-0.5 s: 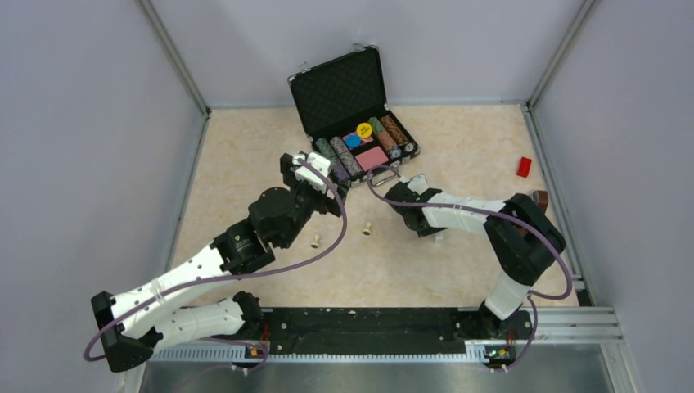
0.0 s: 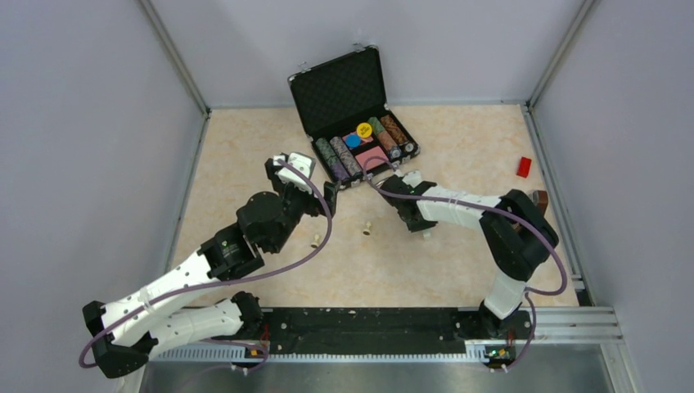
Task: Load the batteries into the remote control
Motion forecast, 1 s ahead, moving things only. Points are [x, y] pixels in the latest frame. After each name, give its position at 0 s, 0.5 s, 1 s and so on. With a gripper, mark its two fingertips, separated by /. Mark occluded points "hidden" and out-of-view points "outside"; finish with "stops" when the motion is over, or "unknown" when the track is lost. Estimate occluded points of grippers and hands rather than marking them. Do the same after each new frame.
robot's left gripper: [303, 167]/[338, 181] [295, 168]/[332, 179] [273, 180]/[311, 179]
robot's right gripper: [424, 226]/[429, 225] [423, 224]/[433, 219] [404, 217]/[424, 212]

